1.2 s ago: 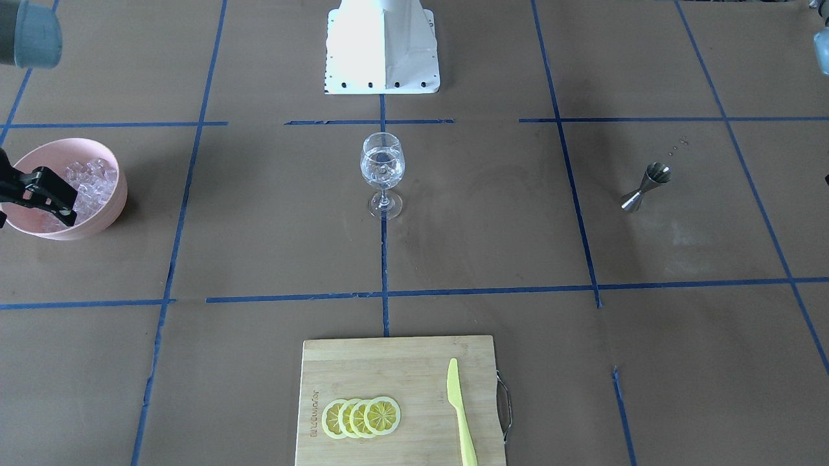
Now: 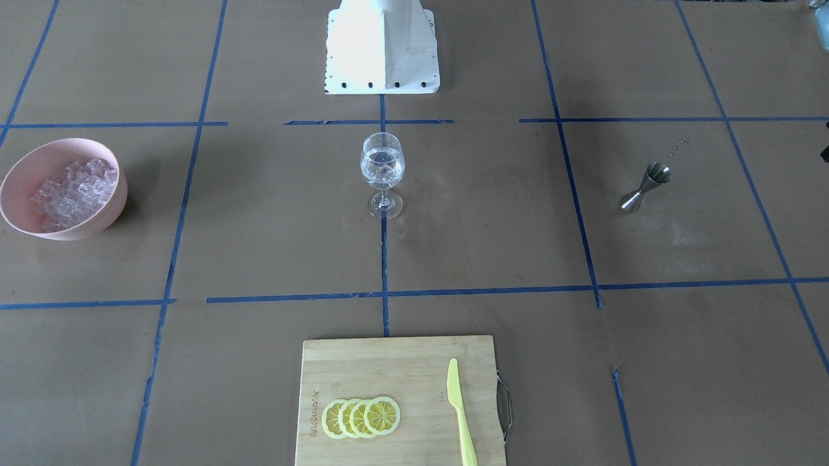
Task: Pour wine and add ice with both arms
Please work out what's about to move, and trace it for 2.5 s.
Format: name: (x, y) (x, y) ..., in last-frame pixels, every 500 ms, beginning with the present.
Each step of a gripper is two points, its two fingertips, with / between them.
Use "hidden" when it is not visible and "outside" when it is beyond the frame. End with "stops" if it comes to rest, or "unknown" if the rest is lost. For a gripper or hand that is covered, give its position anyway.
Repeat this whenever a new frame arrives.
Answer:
robot's left gripper: outside/(828, 158) outside/(824, 168) outside outside outside outside

